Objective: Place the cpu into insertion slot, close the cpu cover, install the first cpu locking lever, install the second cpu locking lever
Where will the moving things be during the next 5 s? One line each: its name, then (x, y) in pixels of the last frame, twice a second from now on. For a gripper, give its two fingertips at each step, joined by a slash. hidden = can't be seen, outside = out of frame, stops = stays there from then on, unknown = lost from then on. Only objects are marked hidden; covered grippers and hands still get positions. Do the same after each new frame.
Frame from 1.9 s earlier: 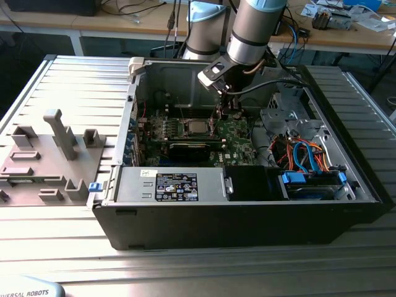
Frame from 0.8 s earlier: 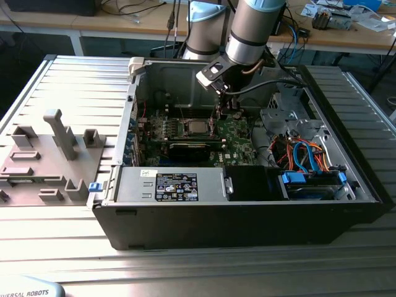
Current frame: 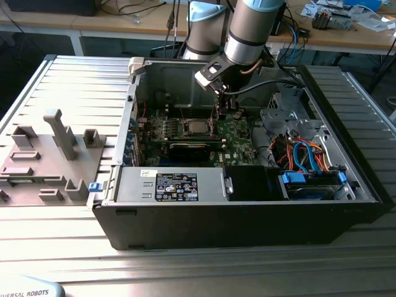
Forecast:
metal CPU socket cover: (213, 116) (212, 116) (212, 116) (211, 116) (209, 118) (204, 121) (200, 125) (198, 127) stops
gripper: (220, 118)/(220, 118) (220, 118)/(219, 118) (219, 118)/(219, 118) (218, 118)/(218, 118) (217, 118)/(217, 118) (217, 118)/(217, 118) (216, 118)/(216, 118) (216, 118)/(216, 118) (215, 118)/(215, 118) (210, 118)/(210, 118) (210, 118)/(210, 118)

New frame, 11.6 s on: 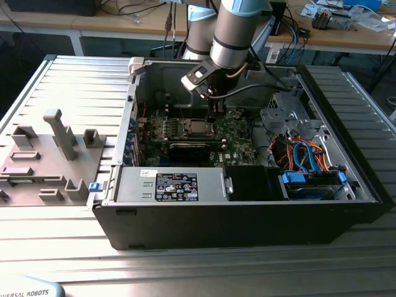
thin metal locking lever: (207, 123) (207, 123) (206, 123) (206, 123) (203, 125) (201, 126) (200, 128) (199, 130) stops
gripper: (210, 121)/(210, 121) (210, 121)/(210, 121) (210, 121)/(210, 121) (209, 121)/(209, 121) (206, 122)/(206, 122) (200, 122)/(200, 122) (194, 124)/(194, 124) (192, 126)/(192, 126) (192, 127)/(192, 127) (197, 126)/(197, 126) (200, 124)/(200, 124)

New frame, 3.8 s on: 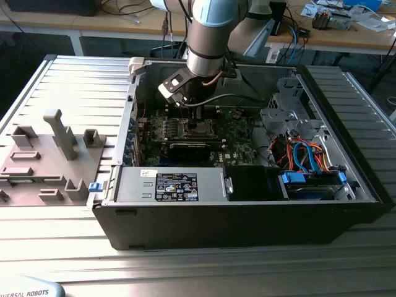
gripper: (192, 127)/(192, 127) (194, 127)/(194, 126) (200, 125)/(200, 125) (201, 118)/(201, 118) (202, 112)/(202, 112) (202, 111)/(202, 111) (206, 112)/(206, 111) stops

